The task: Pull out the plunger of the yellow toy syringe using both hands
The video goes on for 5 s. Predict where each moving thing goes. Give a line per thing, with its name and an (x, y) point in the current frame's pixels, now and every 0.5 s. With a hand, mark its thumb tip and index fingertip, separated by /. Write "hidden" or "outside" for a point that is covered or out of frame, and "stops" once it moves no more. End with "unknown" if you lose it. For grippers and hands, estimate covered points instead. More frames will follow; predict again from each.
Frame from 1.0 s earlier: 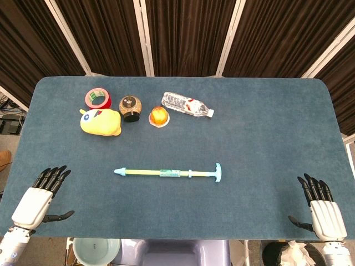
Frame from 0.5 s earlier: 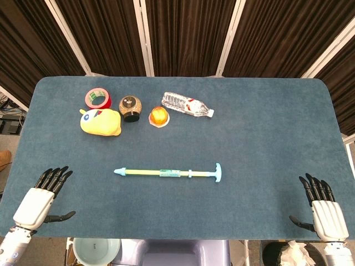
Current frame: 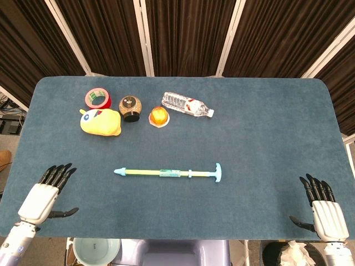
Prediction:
yellow and blue toy syringe: (169, 173) (169, 173) (169, 173) (169, 173) (170, 172) (176, 168) (188, 178) (195, 186) (198, 187) (200, 185) (201, 186)
left robot hand: (78, 208)/(76, 168) (103, 190)/(103, 165) (126, 181)/(124, 163) (133, 178)/(131, 163) (135, 177)/(133, 166) (142, 182)/(141, 169) (154, 189)/(154, 176) (161, 194)/(161, 181) (165, 194)/(166, 181) (167, 193)/(167, 179) (169, 193)/(169, 180)
right robot hand: (290, 216)/(300, 177) (288, 217)/(298, 177) (288, 217)/(298, 177) (288, 216)/(298, 177) (288, 216)/(298, 177) (288, 216)/(297, 177) (285, 216)/(292, 180) (275, 212)/(279, 188) (256, 203)/(260, 187) (243, 196)/(247, 184) (234, 192)/(239, 180)

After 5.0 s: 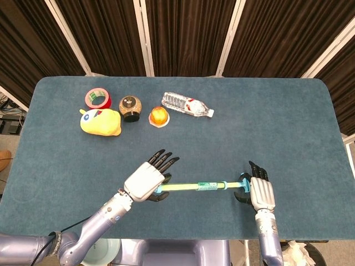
yellow and blue toy syringe: (201, 186) (202, 187) (202, 185) (205, 180) (207, 173) (210, 168) (215, 165) (218, 164) (225, 162) (222, 163) (221, 163)
left robot hand: (169, 193)/(169, 180) (169, 192)/(170, 179) (169, 191)/(170, 178) (168, 188)/(168, 175) (160, 184)/(159, 171) (146, 181)/(144, 168) (137, 180)/(135, 168) (136, 181)/(134, 169) (133, 181)/(133, 166) (130, 189)/(140, 155) (114, 195)/(117, 156)
right robot hand: (234, 192)/(239, 180) (233, 191)/(237, 181) (233, 189)/(237, 180) (240, 182)/(244, 173) (254, 172)/(258, 164) (272, 166)/(277, 157) (288, 161)/(293, 153) (295, 160)/(300, 152) (302, 162)/(307, 152) (300, 168)/(317, 142) (286, 186)/(302, 151)

